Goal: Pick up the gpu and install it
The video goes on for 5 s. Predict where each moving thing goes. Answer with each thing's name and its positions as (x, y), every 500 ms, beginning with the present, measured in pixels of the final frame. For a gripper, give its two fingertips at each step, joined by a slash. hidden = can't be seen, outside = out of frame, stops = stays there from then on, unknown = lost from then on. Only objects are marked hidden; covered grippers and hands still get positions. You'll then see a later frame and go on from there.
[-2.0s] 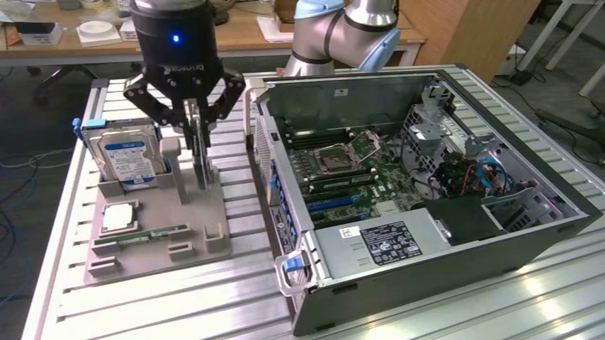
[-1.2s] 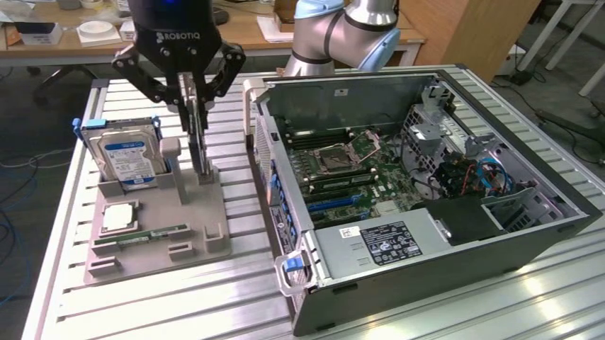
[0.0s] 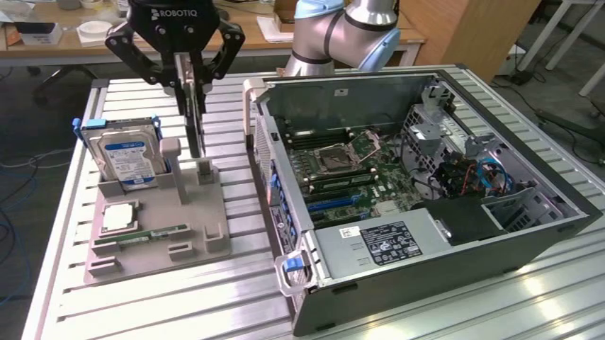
graphics card: (191, 108) (191, 108) (201, 107) (214, 106) (223, 105) (231, 104) (239, 103) (248, 102) (256, 101) (264, 101) (272, 100)
gripper: (200, 114)/(186, 116) (200, 114)/(186, 116) (207, 113)/(194, 115) (219, 112)/(205, 114) (228, 111)/(214, 113) (236, 111)/(223, 112) (243, 110)/(230, 111) (250, 109)/(237, 111) (257, 109)/(244, 110) (264, 108)/(251, 109) (271, 107)/(258, 109)

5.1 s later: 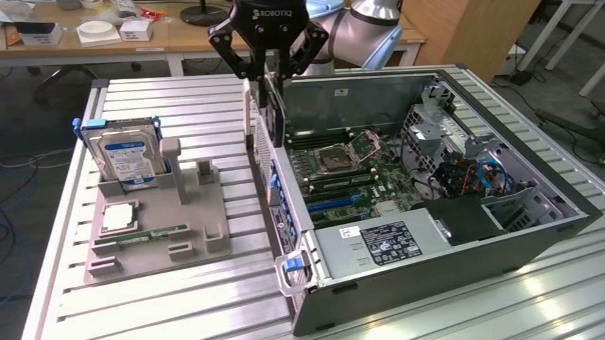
graphics card: (274, 100) (281, 100) (289, 99) (297, 98) (304, 98) (311, 98) (318, 97) (326, 97) (334, 96) (342, 96) (350, 95)
gripper: (272, 107)/(260, 108) (281, 106)/(268, 108) (288, 106)/(276, 107) (296, 105)/(284, 106) (302, 105)/(290, 106) (308, 104)/(296, 105) (315, 103)/(304, 104) (323, 103)/(311, 104) (330, 102)/(319, 103) (338, 101)/(327, 102) (346, 100)/(335, 101)

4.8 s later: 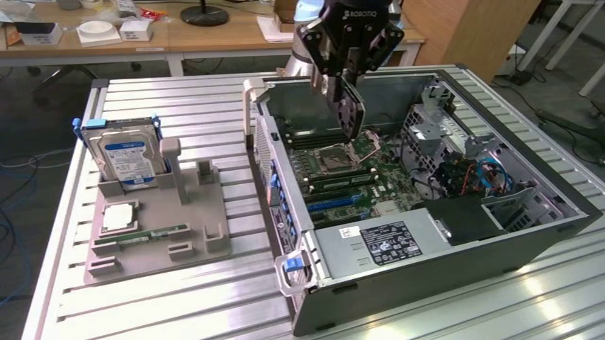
graphics card: (347, 95) (354, 95) (361, 94) (368, 93) (375, 93) (383, 93) (390, 91) (397, 91) (402, 91) stops
gripper: (343, 101)/(332, 102) (351, 100)/(340, 101) (358, 99)/(347, 100) (365, 99)/(355, 100) (373, 98)/(363, 99) (381, 97)/(371, 98) (389, 96)/(379, 97) (397, 96)/(387, 97) (404, 95)/(394, 96) stops

